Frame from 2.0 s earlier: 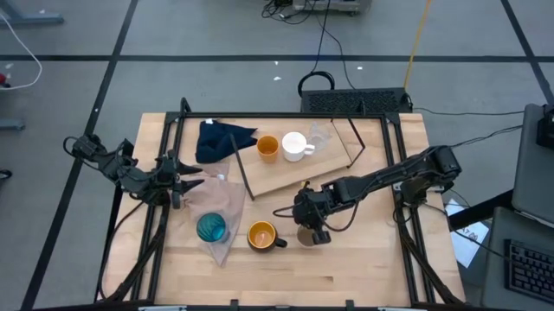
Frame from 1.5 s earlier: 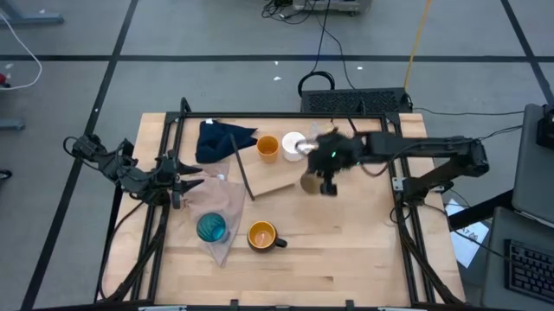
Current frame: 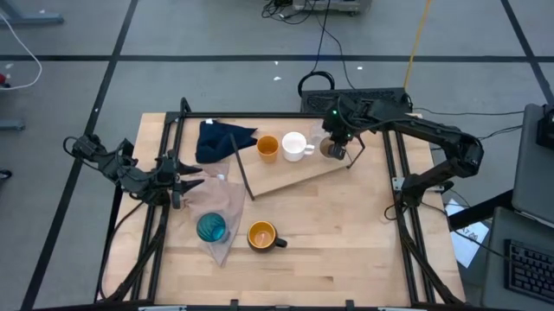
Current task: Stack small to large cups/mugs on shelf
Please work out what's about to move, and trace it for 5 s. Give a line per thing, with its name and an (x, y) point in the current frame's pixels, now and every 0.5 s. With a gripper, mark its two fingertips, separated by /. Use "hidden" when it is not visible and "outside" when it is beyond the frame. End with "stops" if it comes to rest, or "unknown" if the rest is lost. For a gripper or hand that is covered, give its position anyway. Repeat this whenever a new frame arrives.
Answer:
robot's right gripper: (331, 138)/(331, 138) (329, 142)/(329, 142) (329, 142)/(329, 142) (329, 143)/(329, 143) (330, 142)/(330, 141) (330, 140)/(331, 139) (330, 141)/(331, 138) (329, 142)/(331, 139) (331, 127)/(332, 124) (347, 158)/(347, 154) (325, 185)/(323, 180)

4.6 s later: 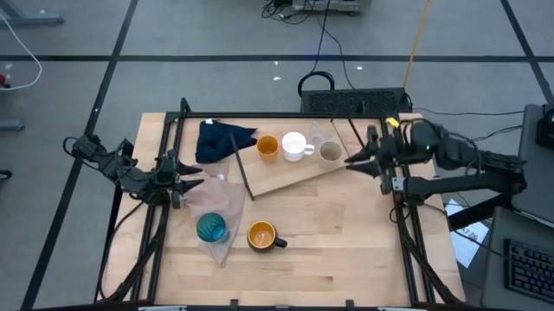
robot's right gripper: (345, 166)/(344, 162) (318, 188)/(316, 183) (287, 203)/(280, 183) (272, 209)/(267, 191) (265, 223)/(259, 205) (262, 229)/(257, 212) (261, 221)/(256, 203) (257, 230)/(252, 213) (259, 238)/(255, 223) (260, 237)/(256, 223) (260, 233)/(259, 227)

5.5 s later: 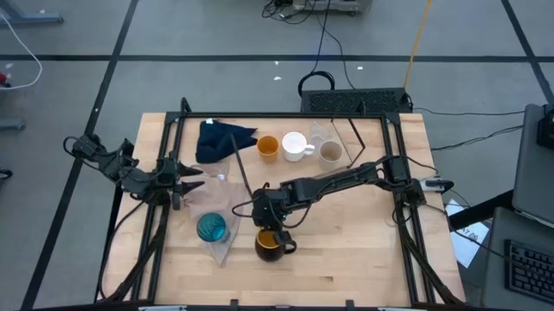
black mug with yellow inside: (271, 244) (276, 228) (288, 195) (295, 176) (295, 173) stops
robot's right gripper: (262, 231)/(262, 230) (266, 216)/(266, 215) (284, 174)/(284, 173) (294, 154)/(294, 153) stops

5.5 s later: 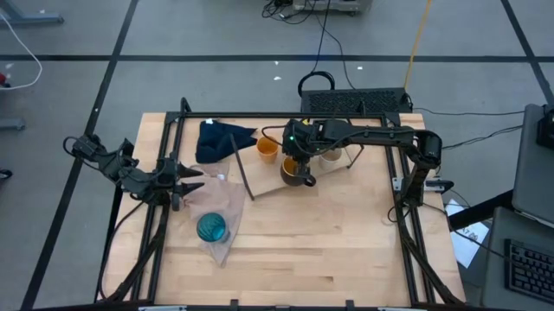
robot's left gripper: (204, 175)/(205, 184) (204, 175)/(205, 184) (204, 175)/(205, 184) (204, 175)/(205, 184) (204, 175)/(205, 184) (204, 174)/(205, 184) (204, 172)/(205, 182) (215, 187)/(213, 199) (217, 190)/(216, 201) (210, 206)/(211, 217) (205, 209)/(207, 219)
robot's right gripper: (293, 156)/(293, 154) (293, 155)/(293, 154) (293, 157)/(293, 152) (293, 157)/(293, 152) (293, 153)/(294, 147) (301, 152)/(302, 146) (323, 177)/(323, 177) (324, 195)/(324, 195) (325, 209)/(325, 209) stops

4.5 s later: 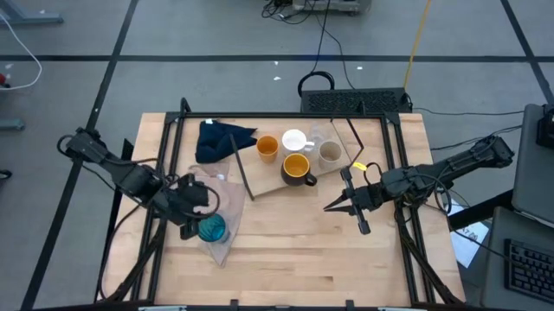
teal glass tumbler: (212, 228) (212, 228) (212, 228) (212, 228) (211, 228) (211, 228) (220, 224) (236, 213) (248, 200) (254, 187) (259, 173)
robot's left gripper: (210, 206)/(211, 217) (205, 209)/(207, 219) (207, 209)/(209, 219) (211, 210)/(213, 220) (211, 208)/(213, 217) (212, 218)/(212, 219) (213, 212)/(213, 212) (234, 204)/(234, 204) (254, 181)/(254, 182) (262, 164)/(262, 164) (263, 156)/(263, 156)

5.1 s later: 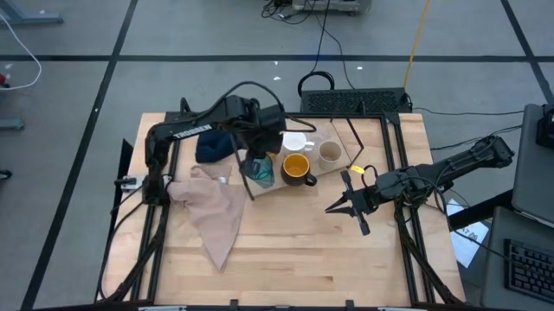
robot's left gripper: (263, 156)/(263, 156) (265, 157)/(265, 157) (266, 155)/(266, 155) (266, 153)/(266, 153) (266, 154)/(266, 154) (265, 157)/(265, 157) (266, 155)/(266, 156) (267, 154)/(266, 156) (266, 151)/(264, 158) (263, 147)/(261, 157) (254, 138)/(254, 149)

